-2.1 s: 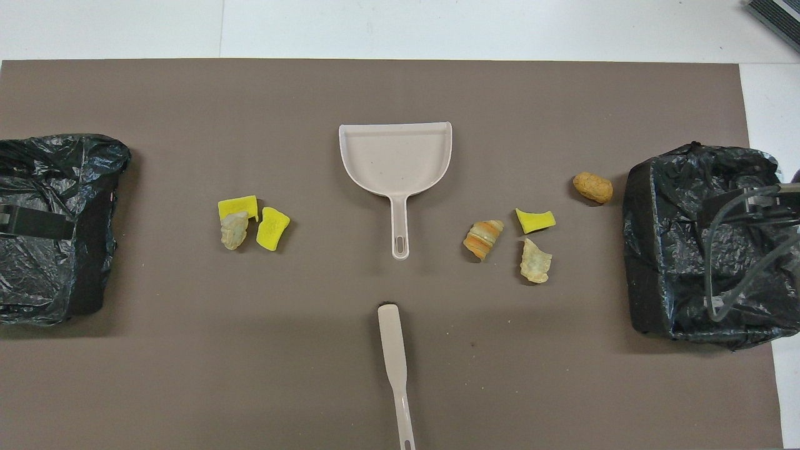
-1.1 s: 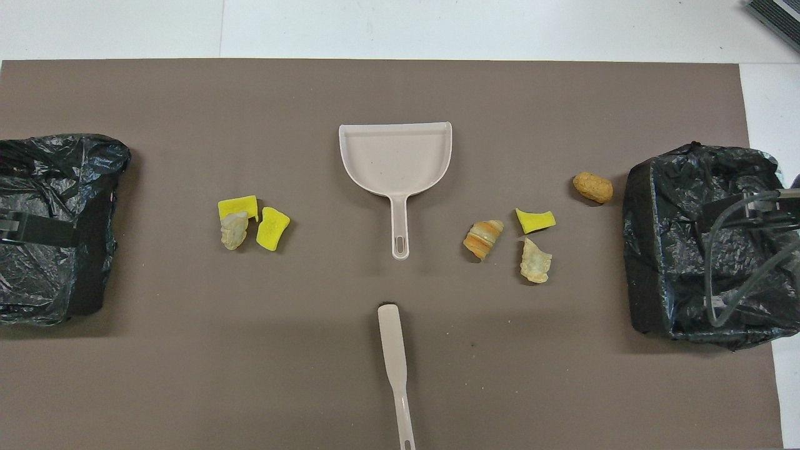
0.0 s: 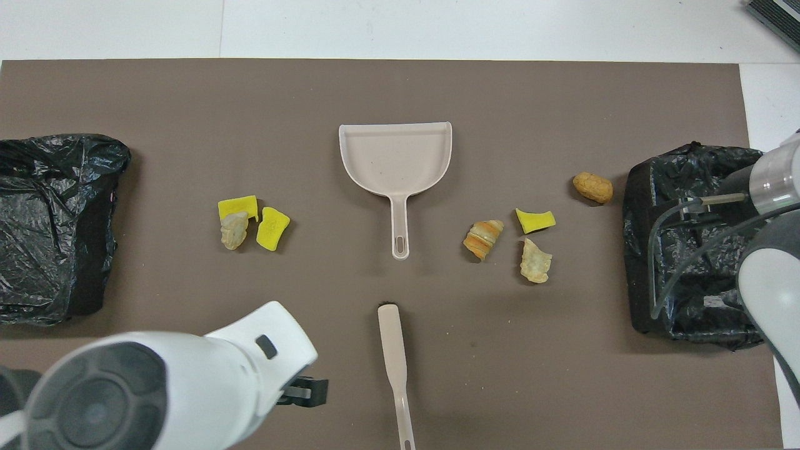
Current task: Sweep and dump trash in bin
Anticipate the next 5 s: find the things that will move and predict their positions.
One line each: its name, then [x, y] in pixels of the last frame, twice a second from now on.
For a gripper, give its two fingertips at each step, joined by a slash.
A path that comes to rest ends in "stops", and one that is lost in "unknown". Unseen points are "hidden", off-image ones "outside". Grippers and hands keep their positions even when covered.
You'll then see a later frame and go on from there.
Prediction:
beige dustpan: [396, 170] [396, 170] [396, 170] [396, 170] [396, 170] [391, 168] [395, 168] [416, 181] [427, 221] [421, 251] [421, 251]
beige hand brush: [396, 376] [396, 376] [396, 376] [396, 376] [397, 378] [391, 382] [361, 382] [290, 362] [198, 307] [155, 253] [181, 245]
robot's left gripper: [299, 382]/[232, 374] [393, 388]/[334, 391] [421, 400]/[372, 403] [422, 402]/[374, 407] [416, 407]/[385, 410] [403, 412]/[390, 413] [376, 427]/[362, 428] [296, 394]/[280, 396] [188, 334]/[172, 336] [170, 277]/[156, 279] [209, 268]/[196, 269]
robot's right gripper: [711, 220]/[649, 223] [639, 218]/[581, 227] [530, 215]/[479, 222] [454, 213]/[408, 220] [422, 212]/[383, 217] [406, 220]/[391, 223] [419, 208]/[405, 214] [477, 213]/[467, 225] [490, 240]/[484, 254] [484, 249]/[482, 265] [480, 247]/[479, 263]

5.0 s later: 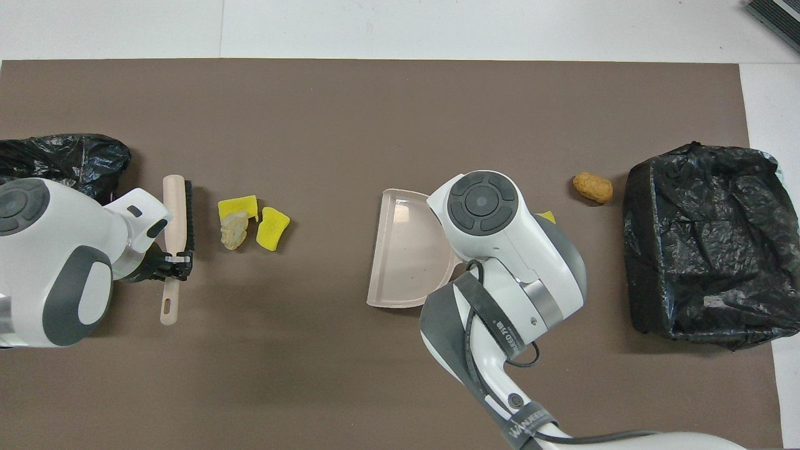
beige dustpan: [421, 251] [416, 252] [409, 256] [403, 260] [417, 255] [452, 242] [497, 231] [587, 219] [680, 223] [765, 221] [775, 229]
beige hand brush: [175, 245] [242, 250] [303, 267] [364, 283] [352, 286] [323, 295] [321, 310] [373, 346] [378, 355] stops
yellow rectangular sponge piece: [238, 207] [271, 217] [333, 230] [395, 242] [410, 235] [444, 222] [486, 211] [572, 198] [662, 201] [748, 198] [745, 208]
yellow and green sponge piece: [272, 229] [297, 244] [357, 255] [417, 267] [434, 260] [473, 245] [520, 232] [611, 217] [706, 222] [791, 218] [782, 232]
torn croissant piece: [234, 229] [274, 246] [334, 260] [395, 274] [410, 268] [448, 257] [493, 246] [584, 234] [676, 237] [759, 234] [739, 247]
robot's left gripper: [205, 268]/[192, 268] [251, 275]/[238, 276] [311, 285]/[299, 287] [373, 311]/[360, 311] [353, 308]/[340, 309] [303, 314]/[287, 315] [342, 344]/[327, 346] [389, 377]/[375, 378] [388, 382]/[375, 384] [386, 384]/[371, 385] [395, 365]/[346, 371]
robot's right gripper: [482, 248]/[480, 264] [477, 249]/[476, 264] [470, 253]/[469, 269] [461, 255]/[460, 270] [461, 252]/[460, 268] [500, 234]/[500, 250] [585, 206]/[588, 223] [684, 193]/[689, 210] outside outside outside

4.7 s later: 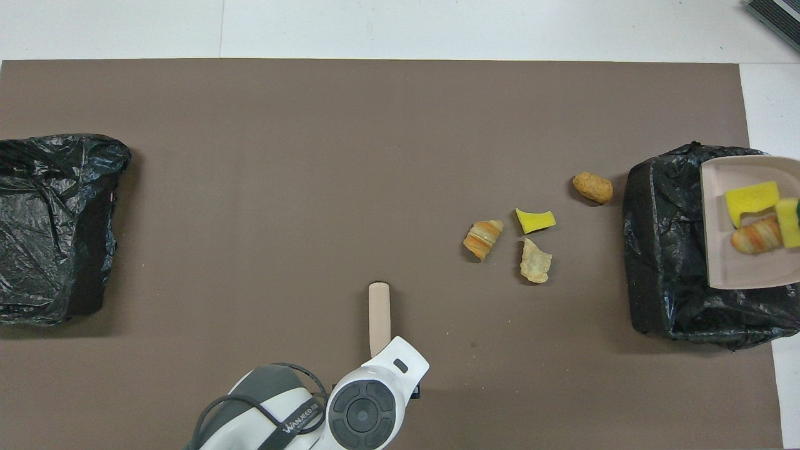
beige dustpan: [775, 221] [775, 236] [782, 232] [788, 225] [778, 209] [761, 213] [725, 222] [677, 224] [590, 221] [520, 211] [452, 197]
yellow rectangular sponge piece: [751, 200] [740, 216] [734, 225] [727, 231] [716, 221] [712, 225] hidden hidden hidden hidden [714, 224]
yellow and green sponge piece: [790, 222] [775, 241] [776, 238] [771, 233] [732, 223] [716, 236] hidden hidden hidden hidden [718, 235]
torn croissant piece: [758, 236] [721, 257] [721, 259] [720, 260] [720, 260] [720, 260] hidden hidden hidden hidden [720, 260]
robot's left gripper: [397, 383]/[360, 384] [373, 340]/[324, 346] [278, 305]/[224, 309] [184, 278]/[127, 276] [140, 250]/[75, 246] [68, 223]/outside [59, 232]/outside [71, 233]/outside [61, 241]/outside stops
robot's right gripper: outside outside outside outside outside outside outside [733, 281]/[717, 295] [638, 287]/[620, 296] [556, 283]/[537, 288] [473, 254]/[456, 257]

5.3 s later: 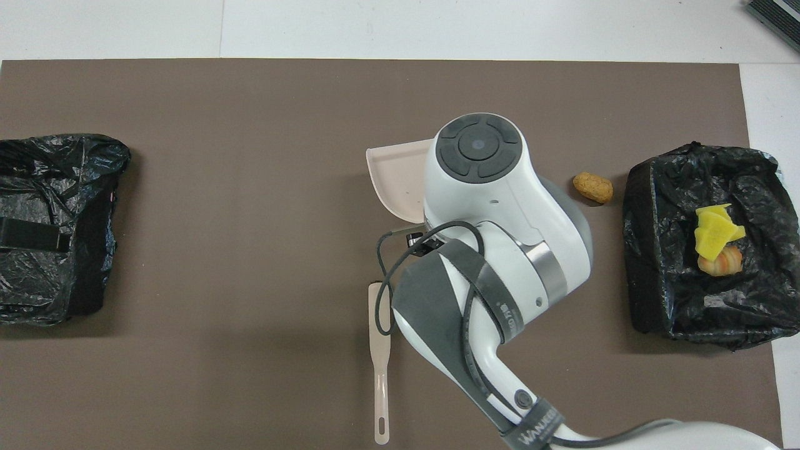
beige dustpan: [425, 190] [403, 179] [382, 176] stops
beige hand brush: [380, 359] [380, 359] [380, 359] [380, 359] [380, 359] [380, 359] [380, 359] [381, 359] [391, 358] [434, 347] [499, 324]
robot's left gripper: [59, 242]/outside [59, 243]/outside [58, 244]/outside [60, 244]/outside [94, 207]/[20, 211] [246, 178]/[184, 191] [333, 181]/[277, 189] [393, 203]/[343, 206] [400, 229]/[353, 231] [405, 238]/[364, 238] [386, 234]/[371, 233]
robot's right gripper: [435, 241]/[418, 243] [404, 233]/[388, 234] [393, 228]/[374, 228] [415, 224]/[366, 224] [430, 269]/[379, 272] [415, 329]/[365, 331] [407, 376]/[362, 377] [398, 384]/[369, 385] [397, 383]/[384, 383] [455, 370]/[441, 368] [522, 342]/[507, 340]

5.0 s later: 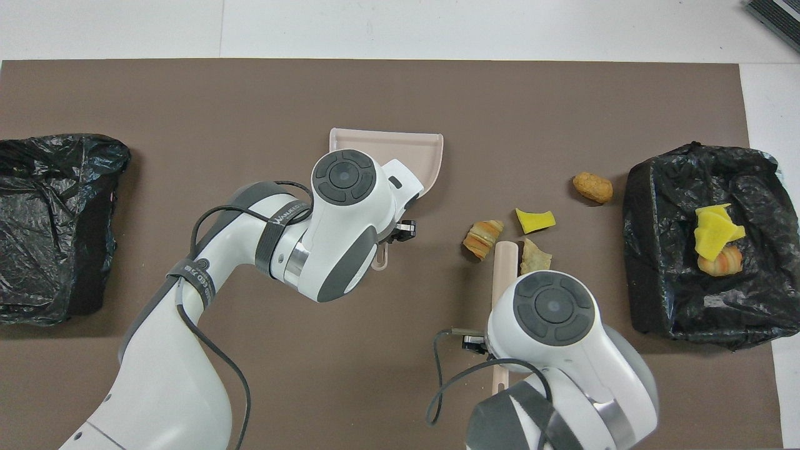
beige dustpan: [385, 174] [384, 159] [301, 190] [305, 227] [313, 252] [335, 267] [340, 269] stops
beige hand brush: [502, 323] [572, 283] [643, 227] [634, 220] [612, 225] [562, 238] [473, 267] [470, 267] [550, 260] [564, 292] [533, 290]
orange striped croissant piece: [482, 239] [482, 239] [482, 239] [482, 239] [482, 239] [477, 240] [431, 253] [424, 255] stops
small yellow sponge wedge: [535, 221] [535, 221] [535, 221] [535, 221] [535, 221] [524, 223] [443, 235] [432, 235] stops
pale bread piece: [535, 261] [535, 261] [535, 261] [535, 261] [535, 261] [535, 261] hidden hidden [525, 261] [525, 261] [501, 263]
brown oval nugget: [592, 188] [592, 188] [592, 188] [592, 188] [585, 189] [540, 200] [498, 219] hidden [466, 248] stops
robot's left gripper: [385, 234]/[370, 232] [317, 222]/[303, 213] [224, 236]/[215, 221] [218, 268]/[215, 251] [244, 288]/[240, 273] [265, 300]/[260, 284] [269, 303]/[264, 289] stops
robot's right gripper: [526, 339]/[511, 338] [626, 290]/[611, 290] [656, 249]/[641, 251] [641, 241]/[627, 244] [606, 248]/[594, 252] [531, 272]/[520, 276] [482, 293]/[470, 297] [505, 281]/[492, 283] [558, 287]/[544, 286] [569, 320]/[556, 318] [542, 318]/[530, 318]

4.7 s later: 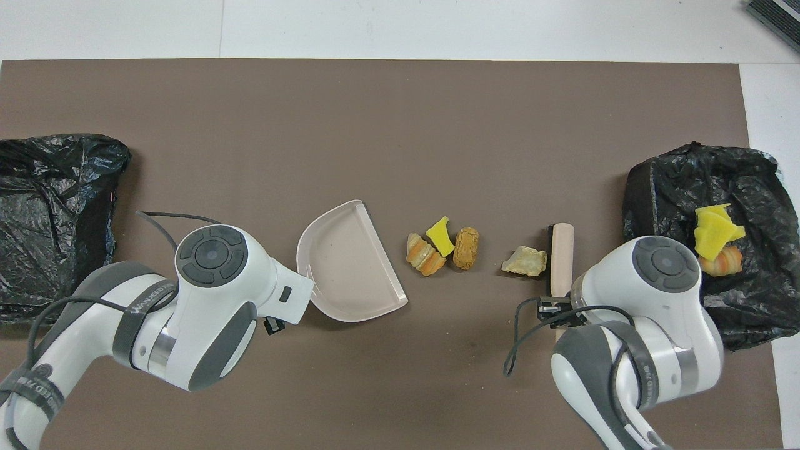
beige hand brush: [560, 295] [509, 286] [469, 285] [422, 295] [406, 295] [421, 262] [395, 252] [384, 273] [446, 265] [442, 278] [409, 308]
orange striped croissant piece: [424, 255] [422, 255] [394, 253] [357, 254] [328, 258] [327, 259] [326, 260] [324, 272] [327, 276] [323, 275] [321, 275]
small yellow sponge wedge: [440, 236] [433, 234] [398, 220] [375, 210] [371, 207] [369, 206] [355, 214] [342, 232] [378, 227] [381, 225] [363, 222]
pale bread piece: [525, 261] [480, 264] [440, 260] [391, 270] [355, 286] [356, 285] [356, 286] [356, 296] [361, 293] [359, 291] hidden
brown oval nugget: [466, 248] [459, 246] [426, 237] [383, 237] [349, 246] [348, 246] [348, 246] [345, 264] [346, 260] stops
robot's right gripper: [563, 322]/[551, 321] [517, 311]/[505, 312] [451, 311]/[438, 312] [410, 336]/[398, 340] [440, 329]/[428, 334] [438, 276]/[426, 281] [413, 276]/[402, 281] [417, 297]/[408, 305] [464, 288]/[453, 294] [478, 297]/[468, 303] [427, 332]/[416, 339]

